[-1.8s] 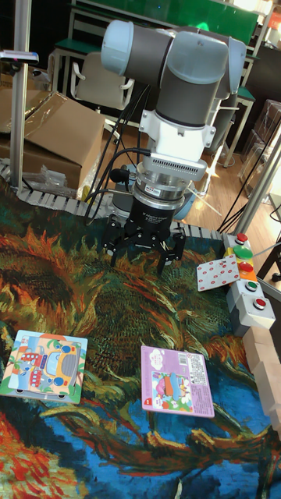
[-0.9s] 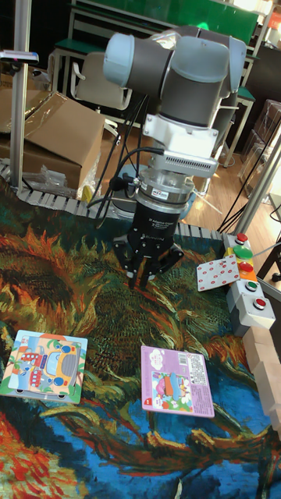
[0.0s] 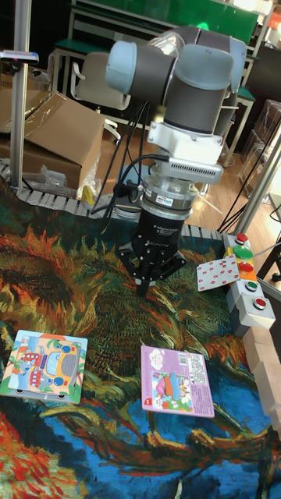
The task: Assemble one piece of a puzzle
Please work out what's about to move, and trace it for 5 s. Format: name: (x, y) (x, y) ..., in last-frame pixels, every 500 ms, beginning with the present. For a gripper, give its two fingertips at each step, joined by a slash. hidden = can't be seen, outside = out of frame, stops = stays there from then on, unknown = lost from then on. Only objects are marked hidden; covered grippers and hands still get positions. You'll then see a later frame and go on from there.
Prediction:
black two-finger gripper: (140, 296)/(144, 296) (143, 299)/(148, 299) (149, 305)/(153, 306) (159, 322)/(165, 323) (161, 328)/(174, 329) (160, 335)/(177, 336) (158, 342)/(173, 343) (160, 343)/(172, 345) (163, 349)/(178, 351) (164, 356)/(183, 357) (164, 360)/(185, 362)

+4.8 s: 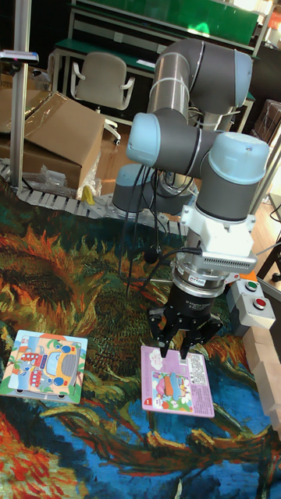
black two-finger gripper: (163, 357)/(184, 359) (165, 364)/(186, 366) (167, 372)/(190, 374) (170, 375)/(193, 378) (170, 374)/(194, 377) (165, 376)/(193, 379) (164, 379)/(193, 382) (165, 379)/(192, 382) (166, 380)/(192, 383) (166, 381)/(191, 384) (165, 382)/(191, 385)

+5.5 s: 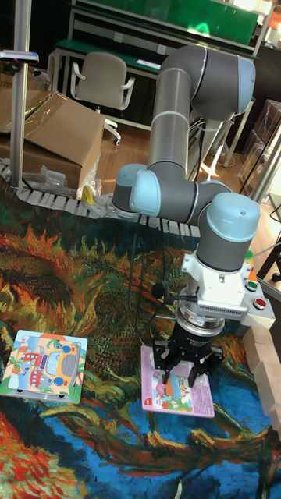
blue and orange puzzle piece: (174, 386) (174, 386) (174, 386) (174, 386) (174, 386) (174, 386) (174, 386) (175, 386) (175, 383) (174, 378) (169, 373)
black two-finger gripper: (165, 384)/(191, 386) (164, 382)/(190, 385) (163, 381)/(188, 384) (163, 380)/(188, 383) (163, 381)/(188, 384) (162, 383)/(187, 386) (163, 383)/(186, 386) (164, 383)/(186, 386) (164, 380)/(185, 382) (163, 375)/(185, 378) (157, 371)/(179, 373)

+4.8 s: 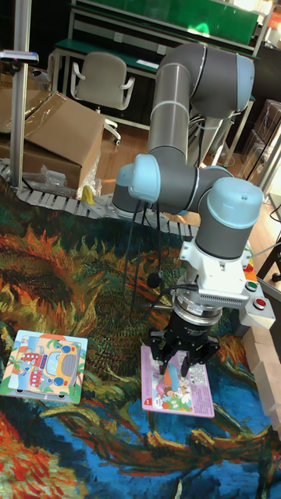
blue and orange puzzle piece: (173, 376) (162, 368) (152, 361) (135, 358) (119, 355) (103, 354) (87, 354) (71, 353) (56, 353) (43, 353) (35, 357)
black two-finger gripper: (162, 374)/(184, 376) (151, 365)/(173, 368) (141, 358)/(162, 361) (124, 354)/(146, 356) (108, 351)/(130, 354) (92, 351)/(115, 354) (76, 351)/(99, 353) (60, 350)/(84, 353) (45, 350)/(69, 352) (32, 351)/(56, 353) (23, 354)/(47, 357)

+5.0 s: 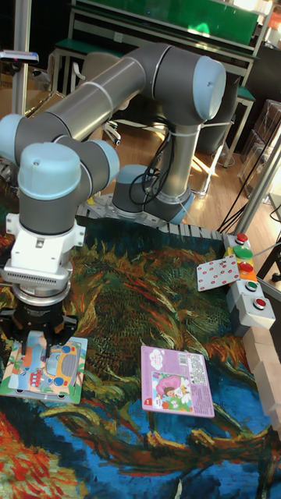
blue and orange puzzle piece: (35, 357) (32, 356) (29, 356) (28, 358) (26, 359) stops
black two-finger gripper: (23, 354)/(47, 357) (21, 353)/(45, 356) (19, 352)/(42, 355) (17, 354)/(40, 356) (14, 355)/(38, 358) (15, 356)/(38, 358) stops

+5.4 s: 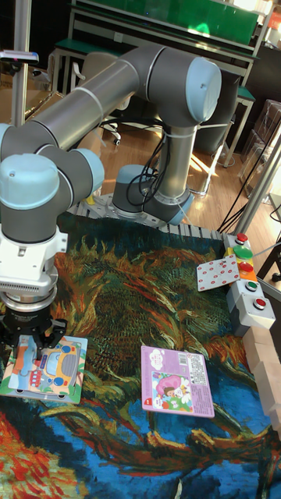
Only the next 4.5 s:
blue and orange puzzle piece: (26, 361) (30, 362) (33, 362) stops
black two-finger gripper: (15, 358)/(39, 360) (17, 357)/(35, 359) (21, 358)/(33, 359) (28, 361)/(37, 362) (35, 365)/(42, 366) (41, 368)/(45, 368) (43, 365)/(47, 365) (44, 364)/(49, 364) (47, 367)/(51, 367) (47, 370)/(51, 370)

